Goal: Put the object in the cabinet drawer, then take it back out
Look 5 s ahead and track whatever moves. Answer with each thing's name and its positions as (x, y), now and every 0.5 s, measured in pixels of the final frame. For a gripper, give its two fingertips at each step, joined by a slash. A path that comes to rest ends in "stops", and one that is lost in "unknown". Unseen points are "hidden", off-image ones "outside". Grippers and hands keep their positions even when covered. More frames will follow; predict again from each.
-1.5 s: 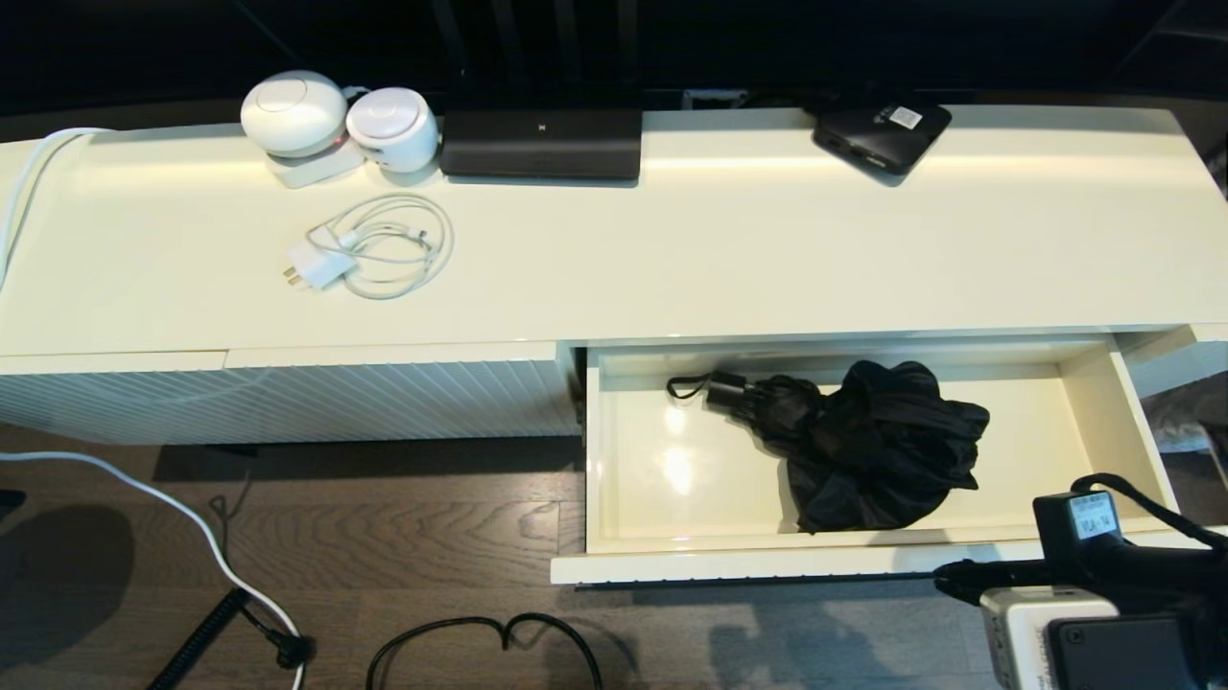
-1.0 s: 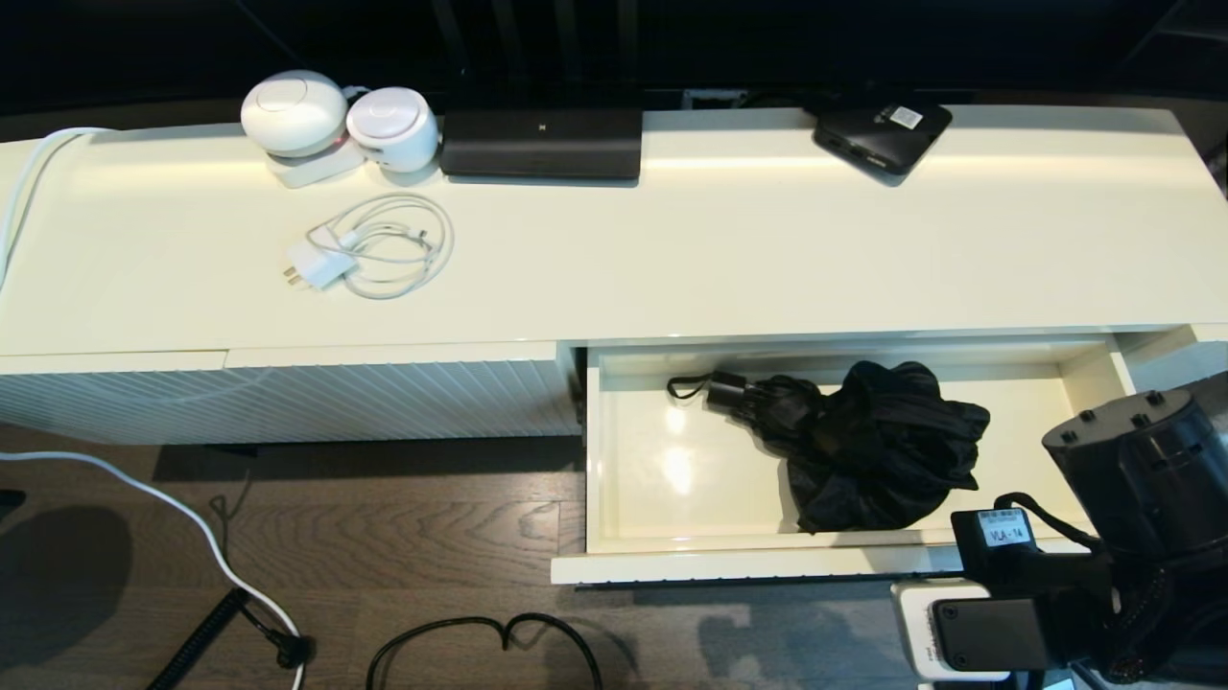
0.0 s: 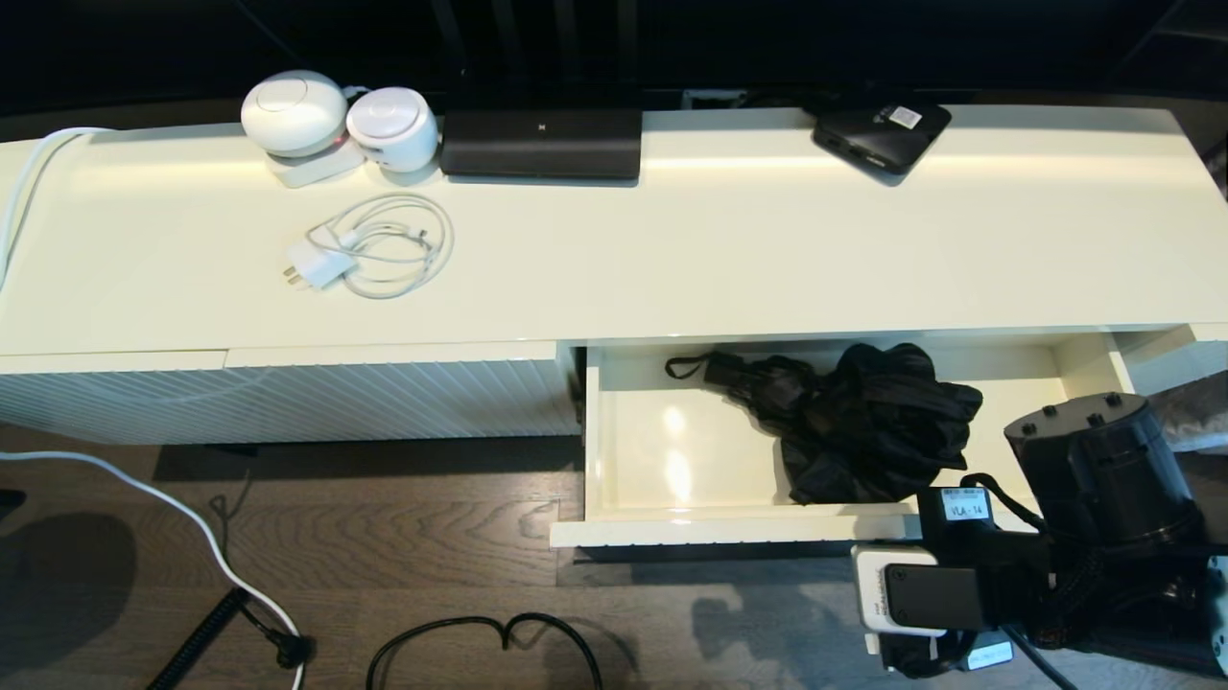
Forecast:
black folded umbrella: (858, 418) (854, 399) (850, 380) (848, 368) (848, 368) (848, 368) (847, 364) (843, 348) (839, 335) (836, 318) (832, 302)
cream cabinet drawer: (867, 439) (866, 426) (864, 413) (863, 404) (863, 404) (863, 404) (863, 402) (862, 393) (861, 385) (859, 375) (857, 364)
robot's right gripper: (860, 556)/(860, 554) (862, 512)/(862, 509) (882, 480)/(882, 477) (898, 486)/(899, 483) (909, 532)/(908, 529) (887, 508)/(887, 505) (868, 482)/(868, 480) (861, 458)/(862, 456) (862, 435)/(862, 432) (852, 419)/(853, 417) (855, 406)/(856, 404)

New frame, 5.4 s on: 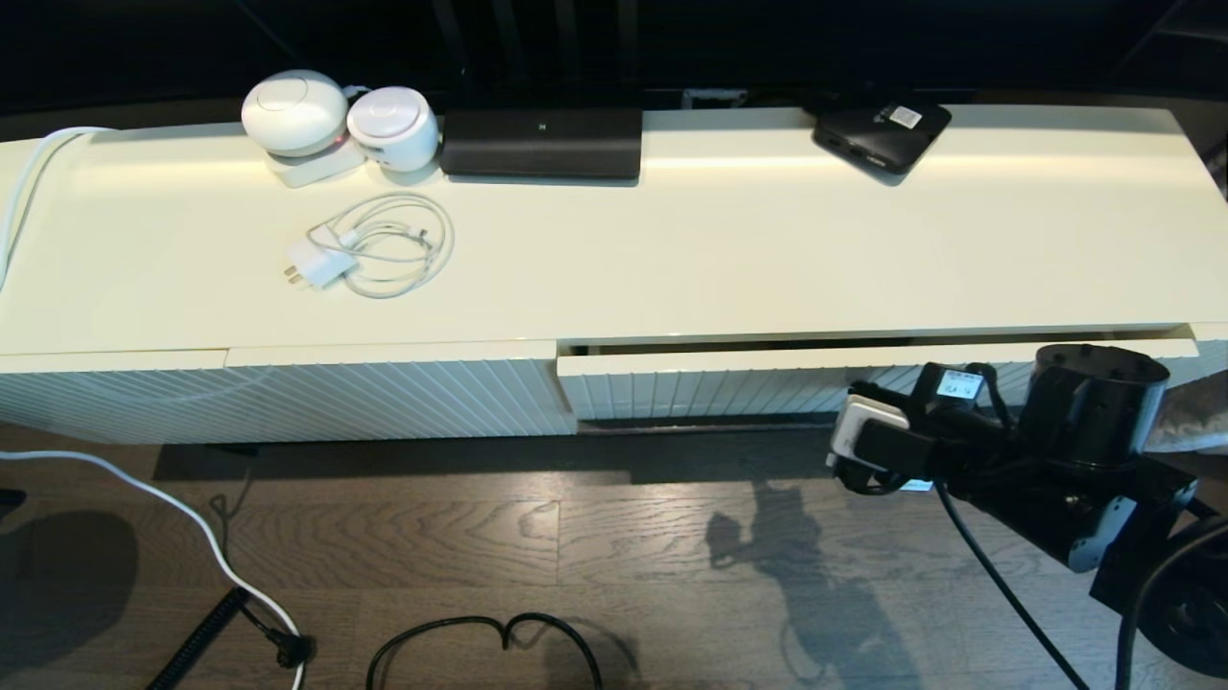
robot's right gripper: (851, 394)/(852, 392) (852, 383)/(853, 381) (854, 378)/(855, 376) (899, 394)/(900, 392) (1010, 466)/(1011, 463) (1098, 540)/(1100, 537) (1060, 543)/(1061, 540) (951, 539)/(951, 536) (854, 531)/(854, 529) (828, 504)/(832, 486) (804, 527)/(817, 458)

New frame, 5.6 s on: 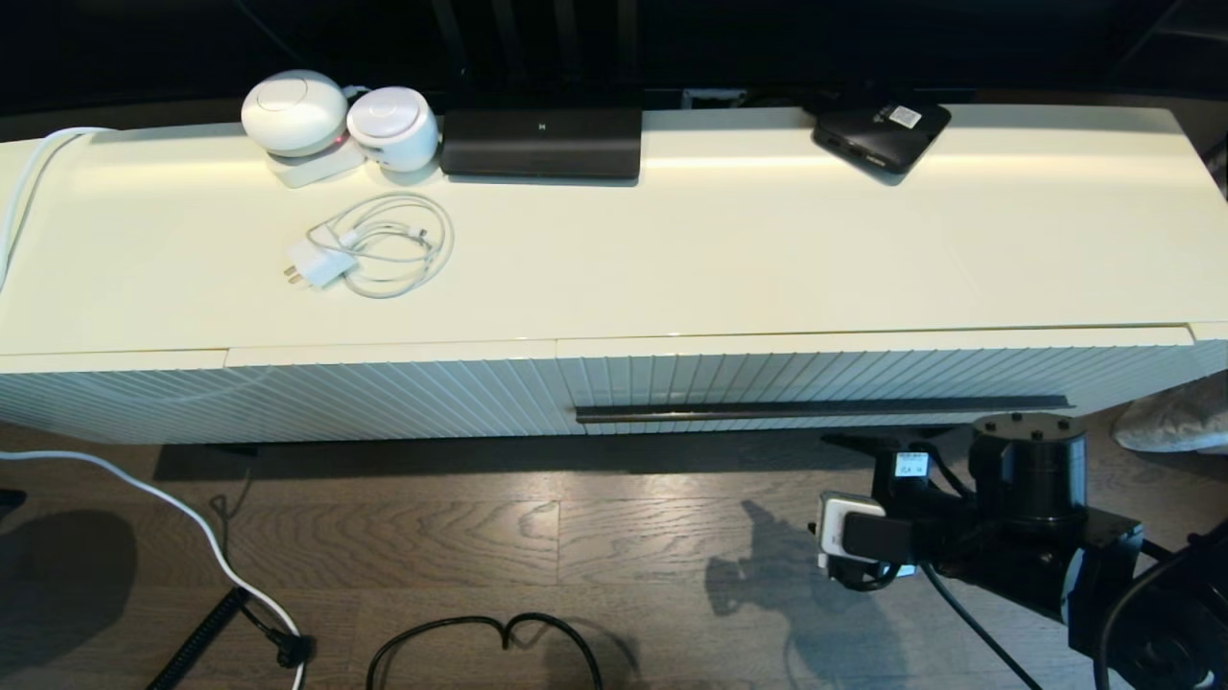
cream cabinet drawer: (856, 351) (856, 351) (856, 351) (856, 351) (856, 351) (856, 351) (856, 352) (857, 359) (859, 374) stops
robot's right gripper: (808, 531)/(820, 445) (808, 524)/(816, 435) (810, 517)/(816, 430) (807, 502)/(815, 416) (801, 502)/(808, 418) (799, 496)/(807, 413) (802, 505)/(808, 421) (808, 531)/(811, 445) (817, 552)/(818, 463) (830, 565)/(830, 471) (880, 533)/(885, 481)

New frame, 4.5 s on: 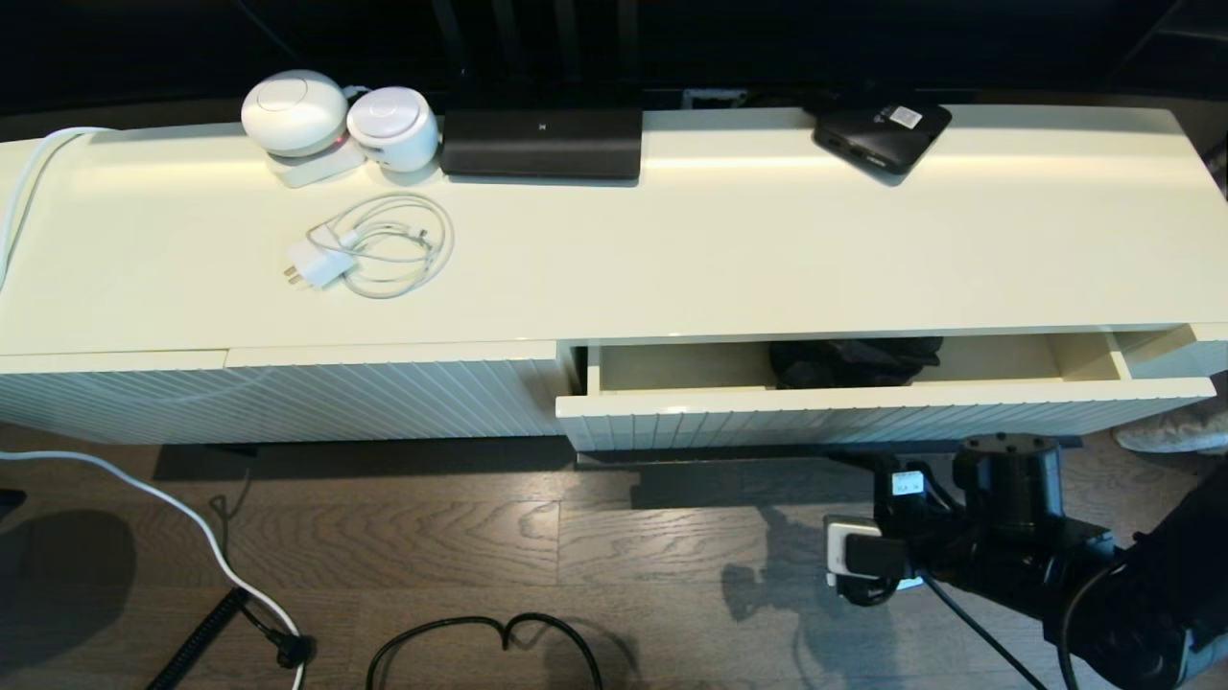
black folded umbrella: (837, 322) (837, 322) (837, 322) (837, 322) (837, 322) (837, 322) (837, 322) (837, 322) (841, 339) (846, 362) (851, 385)
cream cabinet drawer: (860, 378) (860, 378) (860, 378) (860, 378) (860, 378) (860, 378) (860, 378) (860, 378) (861, 388) (863, 402) (865, 416)
robot's right gripper: (829, 563)/(829, 471) (873, 533)/(878, 480) (992, 460)/(993, 457) (1009, 410)/(1010, 407) (962, 408)/(963, 405) (914, 388)/(915, 385) (890, 382)/(891, 379) (888, 379)/(888, 377) (885, 401)/(885, 398) (880, 435)/(881, 433) (884, 458)/(885, 456)

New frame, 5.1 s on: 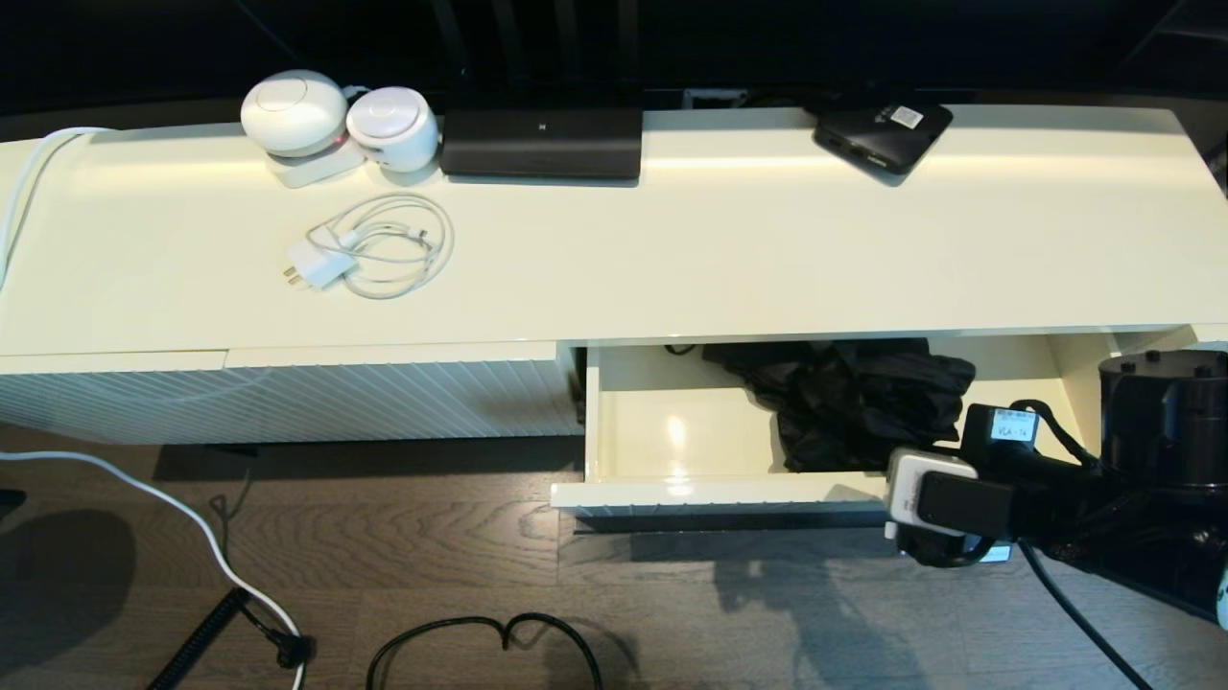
black folded umbrella: (852, 391) (859, 414) (864, 438) (866, 453) stops
cream cabinet drawer: (865, 420) (869, 437) (874, 456) (876, 469) stops
robot's right gripper: (886, 471)/(887, 469) (896, 508)/(897, 506) (911, 547)/(911, 545) (919, 572)/(919, 569) (922, 560)/(922, 557) (919, 491)/(919, 468) (914, 507)/(915, 426) (907, 523)/(905, 424) (886, 511)/(883, 410) (882, 515)/(877, 415) (879, 519)/(872, 419)

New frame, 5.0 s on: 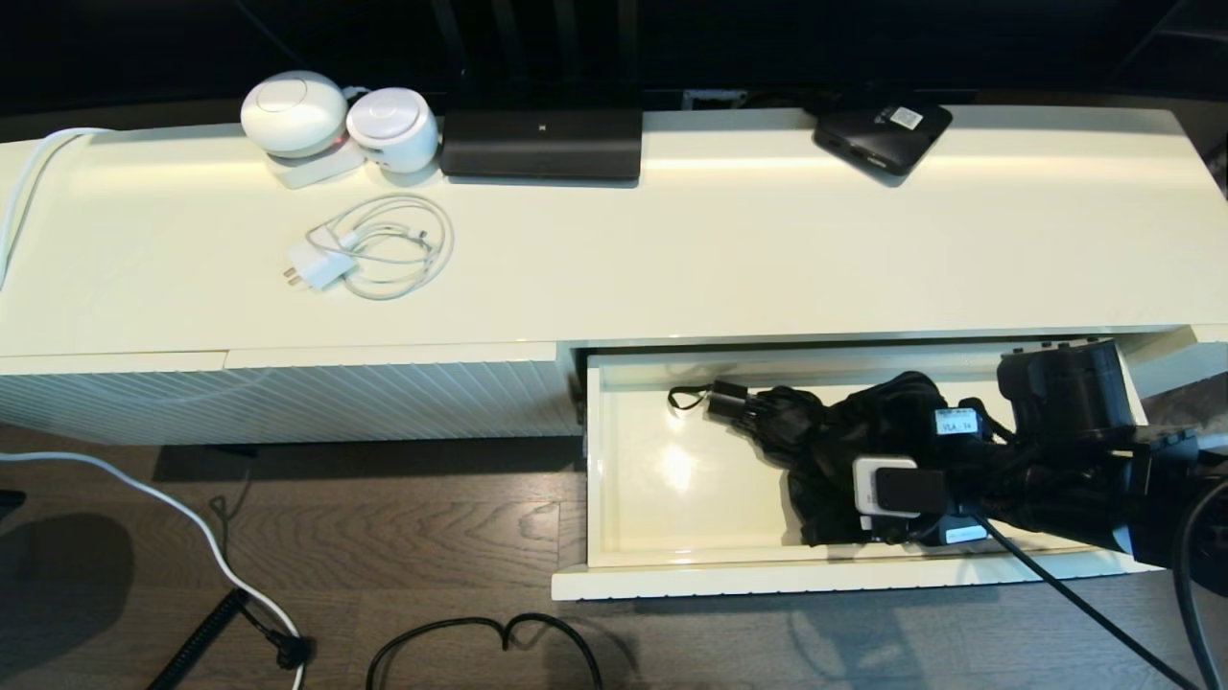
black folded umbrella: (865, 454) (862, 456) (862, 459) (872, 460) (895, 443) (924, 422) (964, 398) (989, 339) (948, 263) (908, 233) (886, 230)
robot's right gripper: (879, 519)/(872, 419) (874, 504)/(870, 437) (875, 486)/(873, 456) (883, 476)/(882, 460) (905, 446)/(905, 437) (938, 431)/(940, 422) (993, 417)/(996, 407) (1030, 347)/(1035, 336) (971, 272)/(975, 261) (918, 228)/(922, 219) (903, 236)/(906, 226)

